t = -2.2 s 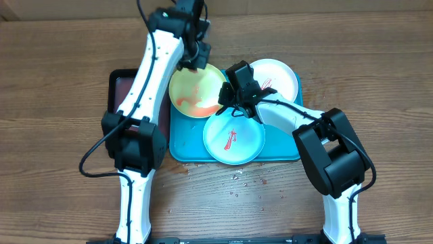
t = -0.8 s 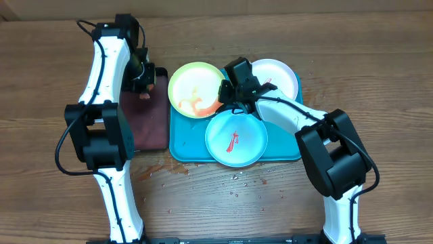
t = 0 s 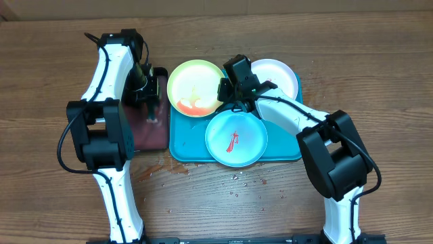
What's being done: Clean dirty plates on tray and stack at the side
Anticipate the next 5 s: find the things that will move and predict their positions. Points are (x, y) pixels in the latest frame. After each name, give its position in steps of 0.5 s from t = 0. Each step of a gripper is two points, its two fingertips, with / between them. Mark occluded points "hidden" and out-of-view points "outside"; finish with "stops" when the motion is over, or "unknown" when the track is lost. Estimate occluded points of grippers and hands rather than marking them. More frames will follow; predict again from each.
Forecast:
yellow plate: (196, 88) (198, 84) (219, 81) (223, 81) (225, 77) (228, 69) (229, 62) (219, 64) stops
robot's left gripper: (139, 107)/(160, 105) (115, 80)/(151, 77) (101, 81)/(144, 84) (108, 130)/(150, 136) (107, 135)/(148, 138) (108, 135)/(149, 137) (109, 134)/(149, 136) (113, 136)/(152, 139) (110, 146)/(151, 154) stops
robot's right gripper: (227, 90)/(227, 90) (232, 85)/(232, 85) (255, 82)/(255, 82) (257, 80)/(257, 80) (262, 74)/(262, 74) (255, 65)/(255, 65) (256, 61)/(256, 61) (244, 63)/(244, 63) (245, 63)/(245, 63) (244, 63)/(244, 63) (247, 54)/(247, 54)

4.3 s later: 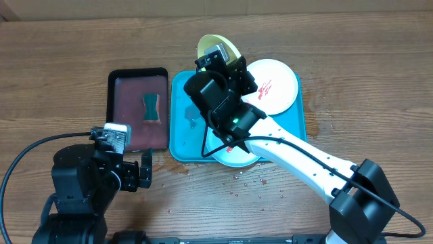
yellow plate: (221, 64) (221, 64) (220, 64) (219, 64) (214, 74) (279, 66) (331, 83) (345, 98) stops
robot's right gripper: (244, 63)/(244, 63) (245, 59)/(245, 59) (246, 54)/(246, 54) (240, 61)/(240, 61) (246, 71)/(246, 71) (306, 72)/(306, 72) (377, 103)/(377, 103) (371, 108)/(378, 114) (362, 114)/(374, 124) (306, 112)/(323, 118) (260, 138)/(288, 144)

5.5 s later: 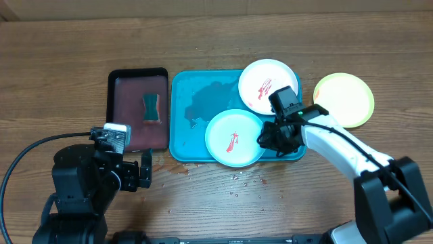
light blue plate: (236, 138) (227, 134) (212, 125) (215, 122) stops
robot's left gripper: (108, 146)/(149, 151) (108, 146)/(149, 151) (108, 146)/(149, 151) (108, 146)/(149, 151) (108, 147)/(149, 152) (109, 148)/(150, 153) (115, 134)/(155, 141) (108, 139)/(147, 134) (113, 126)/(146, 115) (125, 105)/(152, 98) (137, 102)/(159, 97)
robot's right gripper: (262, 143)/(273, 146) (257, 137)/(257, 137) (244, 130)/(244, 130) (237, 125)/(249, 129) (241, 123)/(257, 126) (249, 132)/(274, 135) (251, 139)/(284, 141) (266, 150)/(300, 148) (273, 148)/(309, 145) stops

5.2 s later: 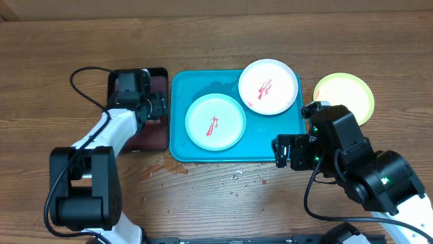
green and orange sponge: (151, 108) (151, 108) (151, 108) (151, 108) (151, 108) (145, 107) (142, 117) (141, 120) (151, 119) (178, 118) (204, 118)
robot's left gripper: (141, 104)/(163, 100) (139, 102)/(160, 99) (140, 102)/(159, 99) (147, 104)/(155, 103) (149, 106)/(149, 106) (142, 100)/(142, 100) (140, 113)/(140, 113) (140, 114)/(140, 114) (140, 113)/(140, 113) (170, 97)/(170, 97) (208, 110)/(208, 110)
robot's right gripper: (273, 145)/(310, 143) (273, 144)/(309, 142) (272, 143)/(309, 140) (272, 143)/(309, 140) (271, 139)/(307, 136) (270, 137)/(306, 134) (270, 136)/(306, 133) (270, 136)/(306, 133) (269, 136)/(305, 133) (265, 131)/(301, 129) (278, 111)/(312, 118)

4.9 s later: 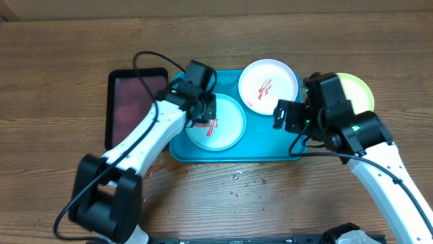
light blue plate: (215, 122) (215, 122) (215, 122) (215, 122) (214, 123) (213, 123) (207, 121) (203, 119) stops
green and orange sponge: (202, 117) (216, 124) (217, 121) (216, 121) (215, 122) (214, 121) (211, 120) (206, 119) (200, 119) (201, 121) (203, 122)
robot's left gripper: (204, 107)/(205, 107) (219, 117)/(219, 117) (219, 113)/(219, 113) (218, 113)/(218, 113) (216, 115)/(217, 115) (215, 115)/(215, 115) (210, 112)/(210, 112) (202, 112)/(202, 112) (190, 116)/(190, 116) (199, 116)/(199, 116) (203, 120)/(203, 120)
robot's right gripper: (276, 113)/(310, 119) (275, 113)/(302, 119) (263, 118)/(275, 120) (246, 125)/(255, 124) (242, 124)/(246, 123) (242, 119)/(242, 119) (235, 119)/(235, 119) stops

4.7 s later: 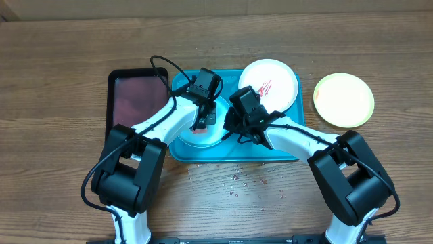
robot's left gripper: (201, 117)/(201, 117) (203, 118)/(203, 118) (195, 115)/(196, 115) (182, 121)/(182, 121) (188, 121)/(188, 121) (200, 121)/(200, 121) (201, 114)/(201, 114) (200, 120)/(201, 120) (211, 121)/(211, 121) (198, 119)/(198, 119) (182, 117)/(182, 117)

